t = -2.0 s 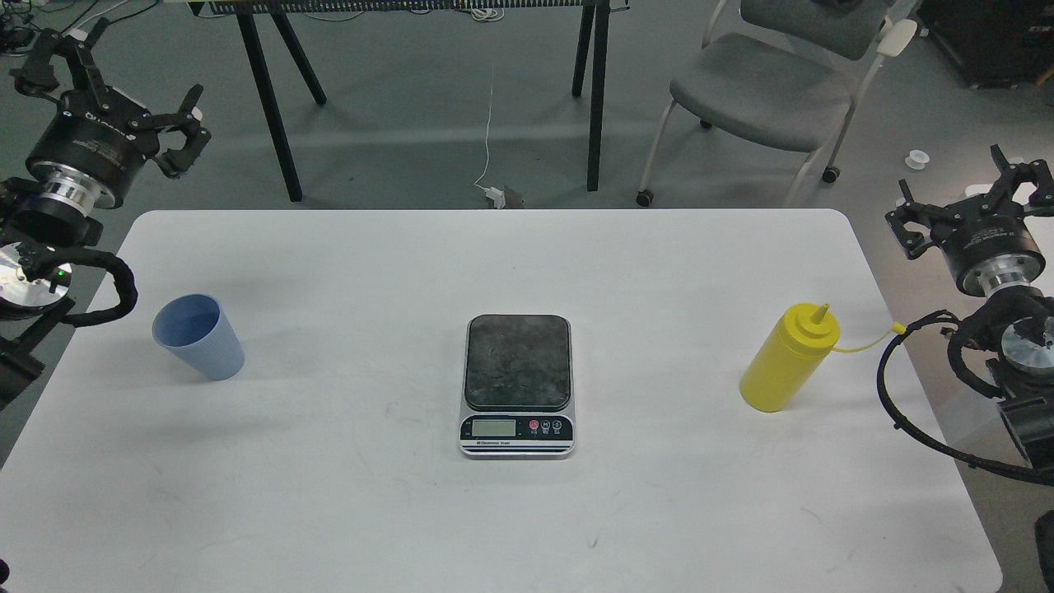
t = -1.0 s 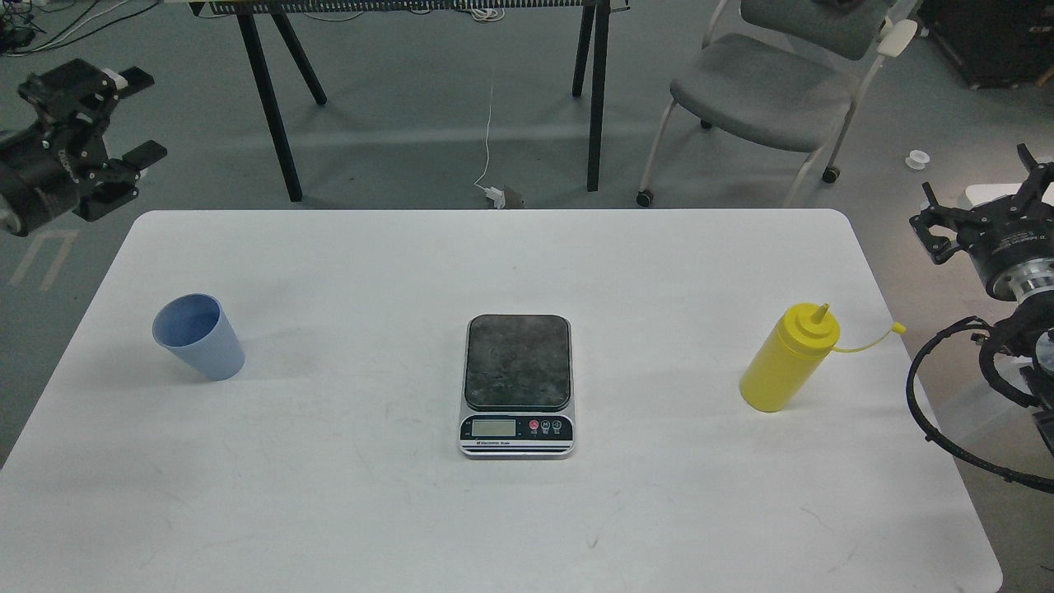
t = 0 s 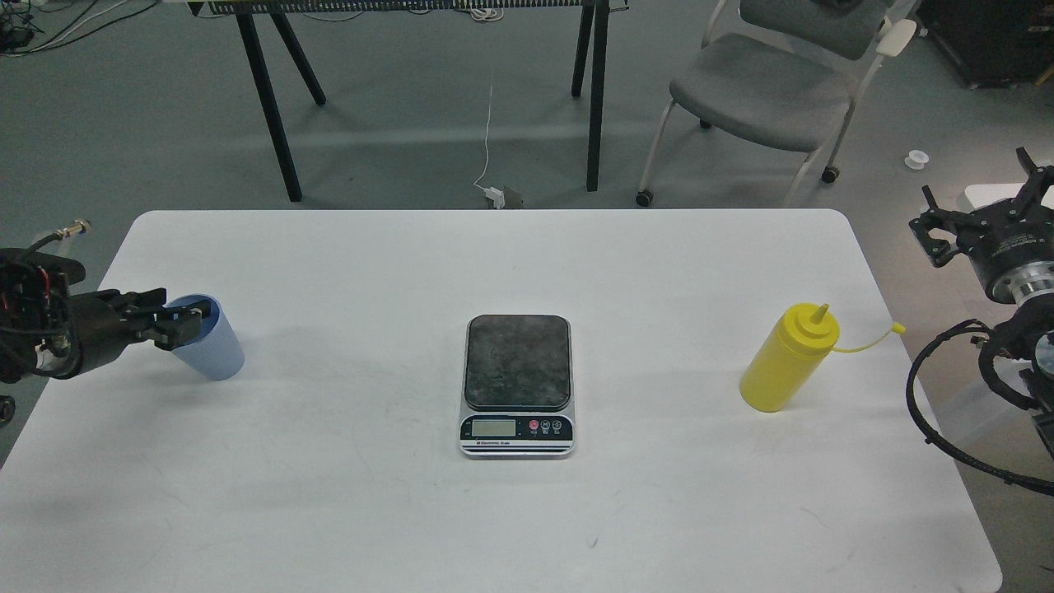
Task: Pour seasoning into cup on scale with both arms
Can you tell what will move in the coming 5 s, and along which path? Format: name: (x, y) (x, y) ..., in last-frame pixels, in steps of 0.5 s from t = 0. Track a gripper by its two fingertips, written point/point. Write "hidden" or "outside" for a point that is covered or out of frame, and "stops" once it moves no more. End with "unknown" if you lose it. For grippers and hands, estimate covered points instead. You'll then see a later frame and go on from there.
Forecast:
blue plastic cup: (199, 336) (210, 326) (226, 313) (417, 258) (520, 323) (516, 333) stops
robot's left gripper: (206, 307)/(168, 296) (182, 308)/(169, 305) (201, 285)/(197, 285) (403, 224)/(401, 222) (516, 293)/(513, 289) (517, 311)/(500, 292) (539, 180)/(489, 174) outside/(406, 11) outside/(276, 37) outside/(275, 45) outside/(277, 46)
robot's right gripper: (1020, 151)/(932, 184) (1020, 153)/(932, 186) (1022, 154)/(934, 186) (1042, 153)/(951, 186) outside/(968, 188) outside/(968, 186) (1052, 181)/(962, 226) (957, 335)/(878, 369) (869, 369)/(797, 393) (824, 349)/(756, 371) (789, 333)/(741, 348)

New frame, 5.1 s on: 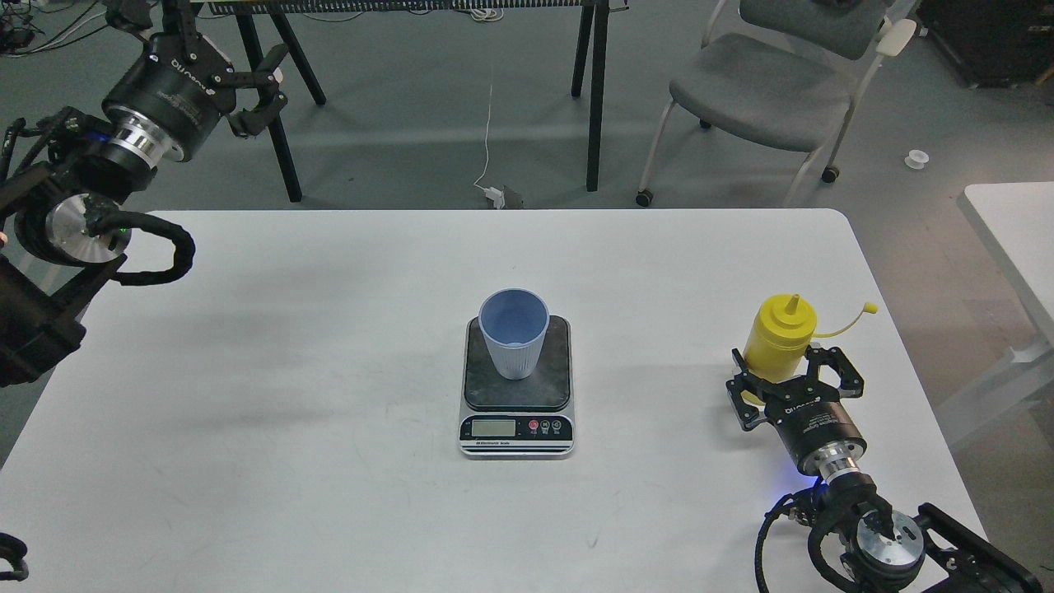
yellow squeeze bottle: (776, 349) (801, 256) (754, 103) (610, 88) (518, 109) (519, 129) (529, 145) (645, 92) (723, 177) (802, 263) (778, 310)
robot's left gripper: outside/(277, 45) outside/(257, 34) (126, 25)/(215, 84) (130, 95)/(214, 141) (139, 98)/(222, 143) (131, 112)/(214, 156) (121, 113)/(204, 158) (122, 108)/(205, 154) (143, 115)/(224, 159) (145, 121)/(225, 166) (155, 129)/(232, 174)
robot's right gripper: (783, 332)/(747, 343) (821, 244)/(782, 258) (754, 65)/(721, 104) (590, 59)/(597, 94) (490, 101)/(518, 106) (468, 157)/(496, 150) (476, 187)/(503, 178) (627, 63)/(641, 88) (802, 99)/(773, 135) (805, 246)/(774, 268) (775, 315)/(744, 335)

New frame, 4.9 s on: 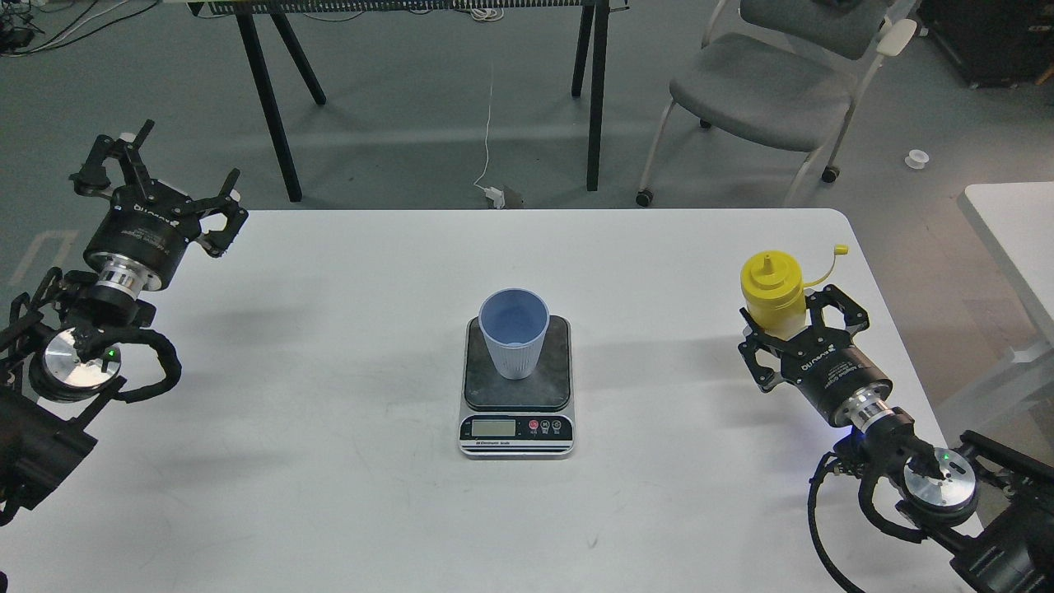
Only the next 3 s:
yellow squeeze bottle: (777, 300) (780, 337) (791, 365) (808, 371) (817, 374) stops
robot's right gripper: (777, 288)/(746, 308) (788, 334)/(749, 358) (802, 341)/(750, 372) (835, 373)/(774, 405) (894, 397)/(829, 434) outside/(1015, 300) (997, 103)/(907, 138)

